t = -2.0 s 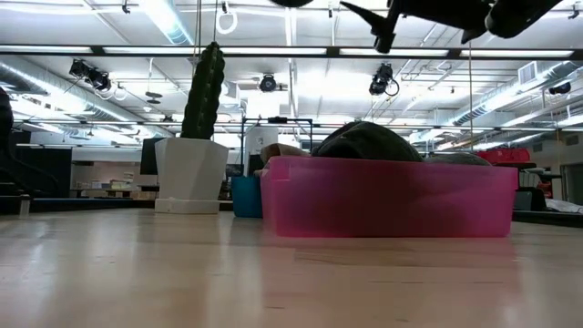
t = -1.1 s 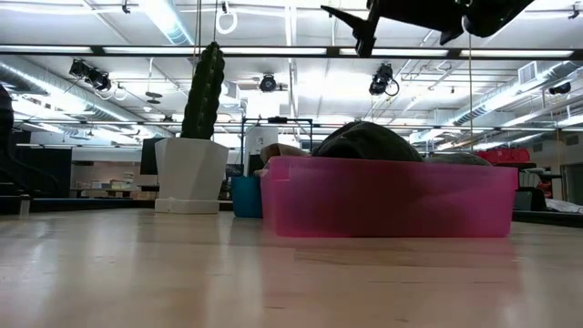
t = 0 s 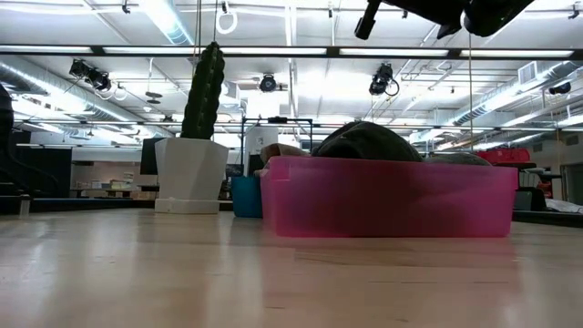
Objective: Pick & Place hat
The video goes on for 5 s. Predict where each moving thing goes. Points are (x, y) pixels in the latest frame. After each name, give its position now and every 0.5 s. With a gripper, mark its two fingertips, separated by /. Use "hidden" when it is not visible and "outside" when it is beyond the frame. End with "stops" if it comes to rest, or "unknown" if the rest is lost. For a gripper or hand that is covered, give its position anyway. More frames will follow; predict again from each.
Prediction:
dark green baseball cap: (387, 168) (387, 168) (387, 168) (386, 159) (384, 151) (383, 143) (393, 151) (403, 159) (413, 167) (404, 166) (397, 165)
translucent pink plastic bin: (388, 197) (388, 197) (388, 197) (388, 197) (388, 197) (388, 197) (393, 197) (397, 197) (402, 198) (397, 198) (394, 198)
robot's right gripper: outside outside outside (442, 33)/(442, 33) (411, 63)/(411, 63) (401, 98)/(401, 99) (407, 125)/(407, 125) (423, 142)/(424, 143) (432, 149)/(432, 150) (422, 142)/(431, 156) (427, 121)/(451, 159)

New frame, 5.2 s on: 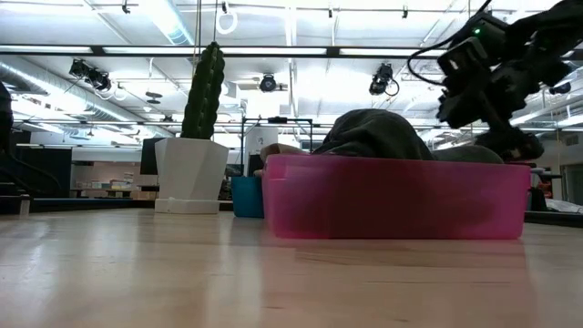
robot's left gripper: outside outside outside outside outside outside outside outside outside outside (156, 35)/(156, 35)
robot's right gripper: (441, 121)/(464, 155) (482, 57)/(492, 89) (518, 34)/(518, 40) (535, 2)/(535, 3) (544, 12)/(543, 16) (544, 12)/(543, 16) (534, 4)/(533, 7) stops

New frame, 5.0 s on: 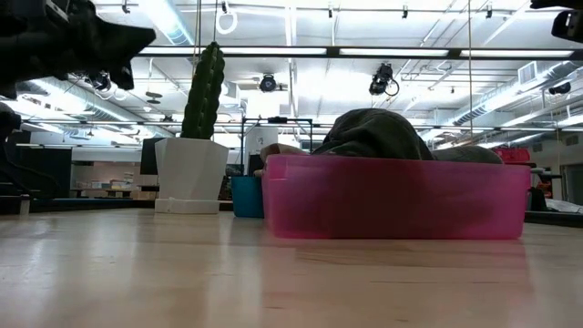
robot's left gripper: (156, 35)/(156, 35) (161, 85)/(161, 85) (162, 81)/(162, 81) stops
robot's right gripper: (534, 4)/(534, 8) (534, 4)/(533, 8) (545, 7)/(545, 8) outside outside outside (512, 5)/(512, 5) (491, 41)/(491, 41) (473, 78)/(473, 78) (469, 87)/(469, 87) (470, 86)/(468, 88)

